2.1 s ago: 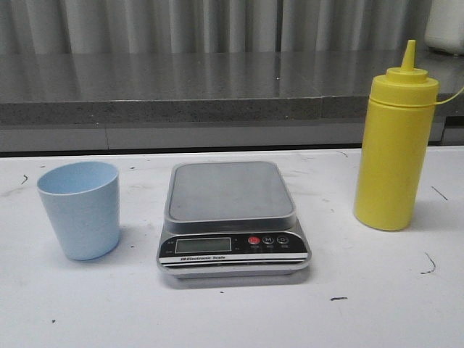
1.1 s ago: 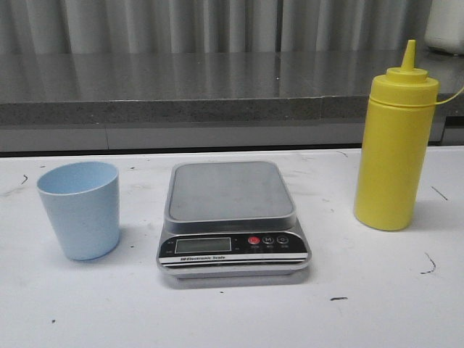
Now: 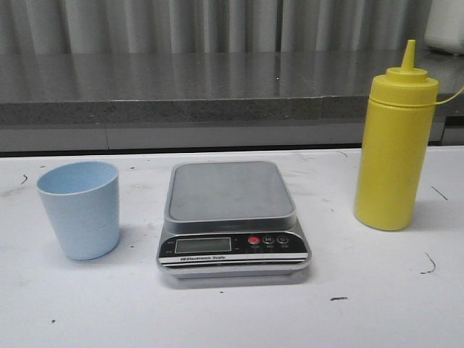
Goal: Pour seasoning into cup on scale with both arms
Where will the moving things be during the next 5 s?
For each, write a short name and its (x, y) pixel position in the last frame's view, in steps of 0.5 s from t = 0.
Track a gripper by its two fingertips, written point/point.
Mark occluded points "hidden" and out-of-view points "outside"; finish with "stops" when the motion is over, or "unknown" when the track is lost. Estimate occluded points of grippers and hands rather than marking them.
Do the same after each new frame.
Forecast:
light blue plastic cup: (80, 210) (80, 210) (80, 210) (80, 210) (86, 198) (93, 184) (168, 150) (226, 135) (235, 154) (231, 155) (231, 155)
robot's left gripper: outside outside outside (36, 148)/(85, 151) (56, 202)/(95, 208) (75, 190)/(78, 191) (133, 94)/(136, 94) (218, 132)/(221, 132) (214, 130)/(225, 132) (205, 106)/(231, 110) (183, 64)/(184, 64)

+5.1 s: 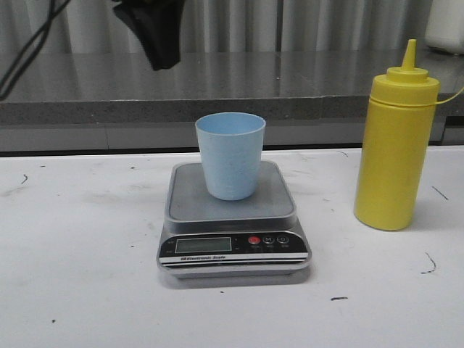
yellow squeeze bottle: (394, 146) (394, 146) (394, 146) (394, 146) (394, 146) (394, 146) (394, 146) (394, 146) (394, 146) (393, 145) (383, 81)
robot's left gripper: (165, 63)/(165, 63) outside outside stops
robot's right gripper: outside outside outside outside outside (426, 203)/outside (383, 180)/(436, 180) (367, 198)/(418, 198) (354, 154)/(403, 158) (348, 163)/(389, 166) (349, 104)/(391, 92)

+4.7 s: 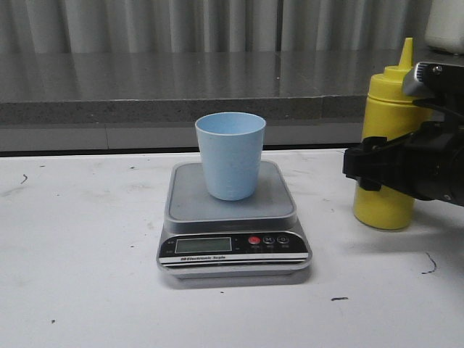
yellow squeeze bottle: (392, 145) (377, 48) (348, 32) (319, 16) (327, 12) (344, 11) (360, 32) (375, 71) (385, 127) (382, 143) (382, 144)
robot's right gripper: (348, 163)/(389, 165) (343, 77)/(383, 54) (328, 57)/(346, 12) (316, 21)/outside (312, 26)/outside (311, 22)/outside (315, 45)/(354, 47) (323, 63)/(364, 64) (349, 151)/(392, 150) (337, 159)/(379, 157) (338, 165)/(383, 162)

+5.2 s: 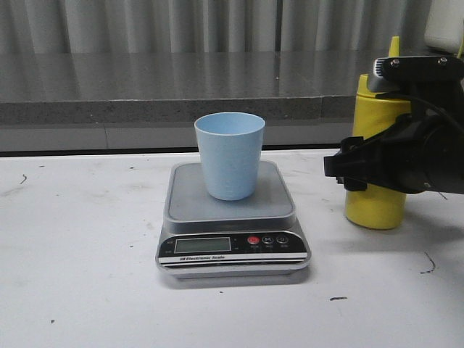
yellow squeeze bottle: (383, 144) (405, 151) stops
robot's right gripper: (337, 166)/(383, 163) (371, 195)/(421, 188) (391, 235)/(443, 228) (439, 271)/(440, 271) outside outside outside stops

